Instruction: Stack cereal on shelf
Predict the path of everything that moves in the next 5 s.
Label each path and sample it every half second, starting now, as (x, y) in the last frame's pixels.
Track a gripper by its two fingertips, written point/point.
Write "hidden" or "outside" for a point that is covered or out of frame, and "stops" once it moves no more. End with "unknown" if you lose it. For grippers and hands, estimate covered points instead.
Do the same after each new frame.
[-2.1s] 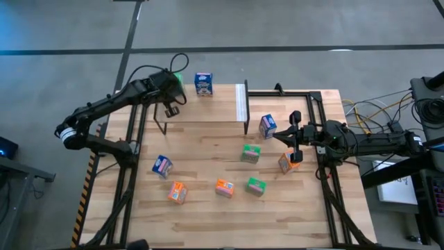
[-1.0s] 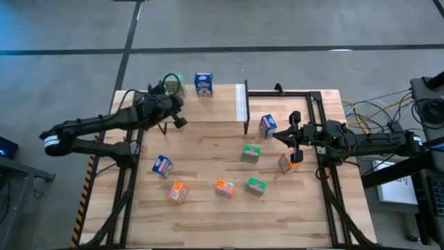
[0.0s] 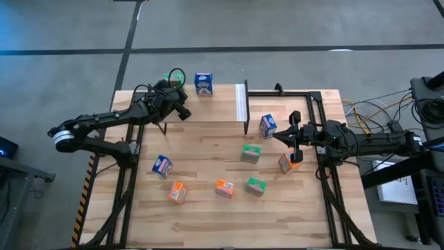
robot's left gripper: (183, 93)/(183, 93) (181, 95)/(181, 95) (192, 113)/(192, 113) (196, 130)/(196, 130) (192, 129)/(192, 129) (189, 129)/(189, 129) stops
robot's right gripper: (272, 135)/(272, 135) (272, 135)/(272, 135) (272, 136)/(272, 136) (266, 132)/(266, 132) (251, 125)/(251, 125) (231, 114)/(231, 114) (215, 105)/(215, 105) (206, 99)/(206, 99) (206, 95)/(206, 95) (209, 89)/(209, 89) (207, 93)/(207, 93)

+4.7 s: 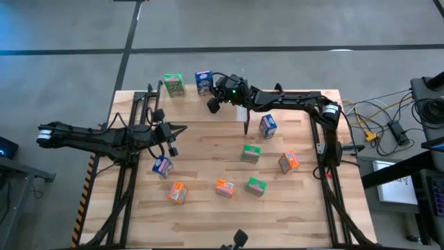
robot's left gripper: (187, 127)/(187, 127) (188, 126)/(188, 126) (198, 127)/(198, 127) (206, 116)/(206, 116) (206, 103)/(206, 103) (204, 97)/(204, 97) (202, 92)/(202, 92) (200, 89)/(200, 89) (205, 93)/(205, 93) (210, 115)/(210, 115) (199, 137)/(199, 137)
robot's right gripper: (209, 88)/(210, 88) (207, 96)/(207, 96) (224, 117)/(224, 117) (241, 127)/(241, 127) (250, 128)/(251, 128) (257, 128)/(257, 128) (263, 128)/(263, 128) stops

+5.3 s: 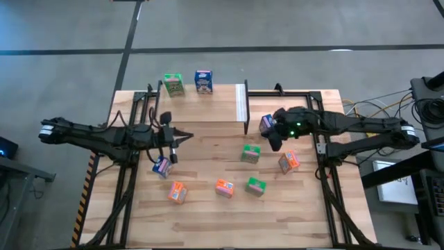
orange cereal box: (289, 162) (289, 162) (288, 162) (288, 162) (288, 162) (282, 158) (275, 152) (258, 134) (238, 112) (231, 101) (228, 99)
robot's left gripper: (194, 134)/(194, 134) (189, 130)/(189, 130) (185, 126)/(185, 126) stops
robot's right gripper: (260, 135)/(261, 135) (289, 146)/(290, 146) (293, 157)/(296, 156) (286, 162)/(296, 157) (284, 162)/(293, 157) (285, 162)/(292, 159) (279, 153)/(286, 149) (258, 129)/(262, 123) (240, 112)/(244, 106) (230, 101)/(233, 95) (227, 101)/(230, 94)

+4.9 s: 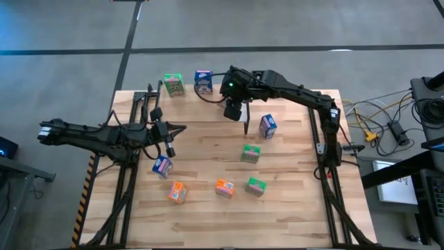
orange cereal box: (228, 99) (227, 99) (227, 98) (226, 97) (226, 96) (227, 95) (228, 92) (230, 89) (230, 86) (231, 83) (231, 82)
robot's right gripper: (227, 101)/(230, 94) (224, 101)/(228, 91) (227, 98)/(231, 89) (221, 116)/(222, 114) (225, 104)/(225, 104) (225, 103)/(225, 103) (225, 99)/(225, 98) (230, 103)/(230, 103) (231, 94)/(232, 94) (233, 94)/(233, 93) (228, 93)/(229, 93)

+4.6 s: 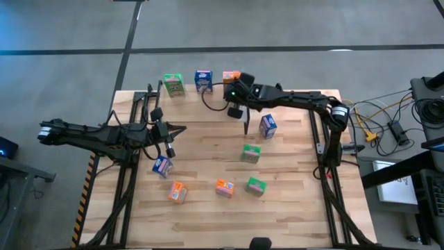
robot's left gripper: (187, 127)/(187, 127) (187, 127)/(187, 127) (187, 127)/(187, 127) (187, 127)/(187, 127) (188, 131)/(188, 131) (189, 141)/(189, 141) (180, 151)/(180, 151) (163, 162)/(165, 163) (153, 161)/(165, 167) (155, 160)/(165, 166) (157, 162)/(164, 167)
robot's right gripper: (233, 93)/(233, 93) (227, 92)/(227, 92) (227, 89)/(227, 89) (222, 96)/(222, 96) (225, 119)/(225, 118) (238, 125)/(239, 124) (249, 125)/(249, 125) stops

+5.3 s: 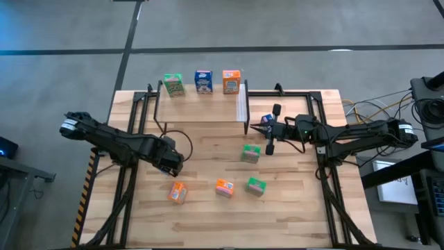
blue cereal box: (168, 163) (201, 141) (217, 126) (212, 111) (207, 100) (205, 99) stops
robot's left gripper: (163, 160)/(168, 164) (193, 140)/(196, 146) (208, 119)/(208, 126) (203, 96)/(203, 102) (200, 96)/(200, 103) (199, 96)/(199, 102) (199, 96)/(200, 102) (200, 95)/(200, 102) (200, 90)/(201, 101) (196, 84)/(199, 96) (201, 98)/(203, 111)

